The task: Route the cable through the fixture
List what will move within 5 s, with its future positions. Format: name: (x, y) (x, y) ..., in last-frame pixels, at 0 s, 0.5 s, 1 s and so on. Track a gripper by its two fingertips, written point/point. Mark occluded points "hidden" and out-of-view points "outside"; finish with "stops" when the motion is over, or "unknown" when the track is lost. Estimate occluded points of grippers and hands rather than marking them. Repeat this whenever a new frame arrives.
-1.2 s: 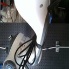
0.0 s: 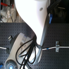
robot gripper: (23, 49)/(24, 51) (24, 49)/(26, 50) (25, 48)/(26, 50) (23, 47)/(24, 49) (19, 46)/(20, 48) (17, 47)/(18, 48) (15, 48)/(16, 49) (14, 49)/(15, 50) (15, 49)/(16, 51) (15, 49)/(17, 50) (16, 48)/(17, 50)

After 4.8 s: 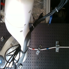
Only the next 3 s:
robot gripper: (16, 48)/(17, 50) (16, 48)/(17, 50) (16, 48)/(17, 50) (16, 48)/(17, 50) (15, 48)/(16, 49) stops

